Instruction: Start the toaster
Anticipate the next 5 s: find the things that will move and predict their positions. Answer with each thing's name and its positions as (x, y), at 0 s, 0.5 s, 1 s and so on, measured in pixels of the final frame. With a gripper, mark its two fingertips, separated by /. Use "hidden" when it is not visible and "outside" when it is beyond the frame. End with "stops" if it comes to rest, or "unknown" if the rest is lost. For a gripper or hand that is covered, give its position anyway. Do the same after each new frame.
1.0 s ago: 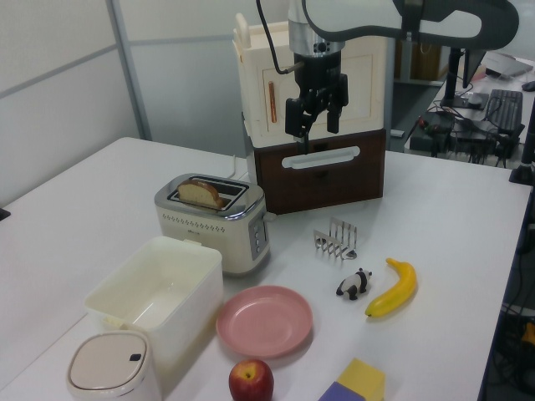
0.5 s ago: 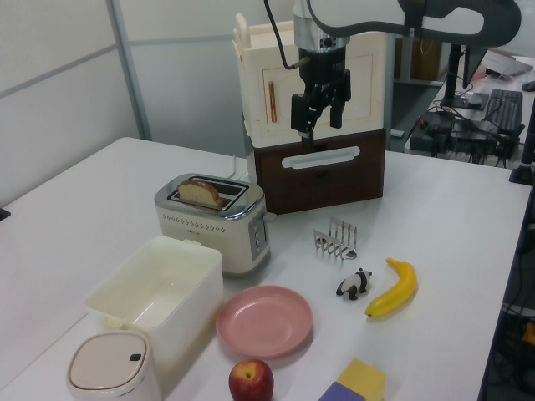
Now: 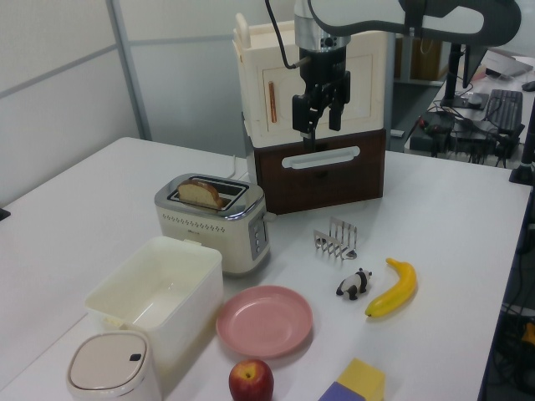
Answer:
gripper: (334, 130)/(310, 147) (309, 152)/(308, 152) (294, 167)/(294, 167) (278, 191)/(278, 191) (273, 198)/(273, 198) (276, 199)/(276, 199) (278, 206)/(278, 206) (280, 210)/(279, 210) (277, 212)/(277, 212) (273, 214)/(272, 214) (272, 220)/(272, 220)

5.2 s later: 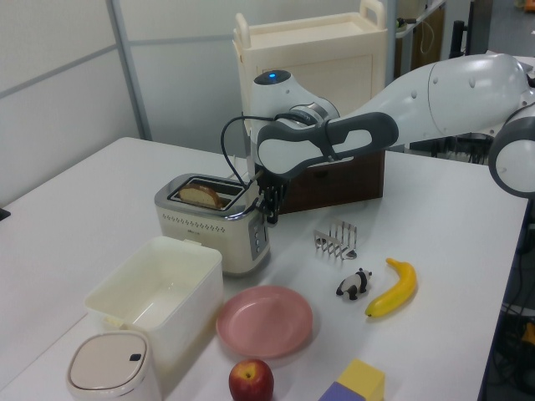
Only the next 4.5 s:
toaster lever: (270, 224) (270, 233) (271, 237) (271, 236) (270, 221) (270, 216) stops
gripper: (272, 221)/(272, 221) (273, 229)/(273, 229) (274, 233)/(273, 234) (274, 233)/(273, 234) (268, 217)/(268, 217) (268, 178)/(268, 178) (294, 162)/(294, 163) (321, 150)/(321, 150) (329, 139)/(322, 146) (335, 128)/(312, 148)

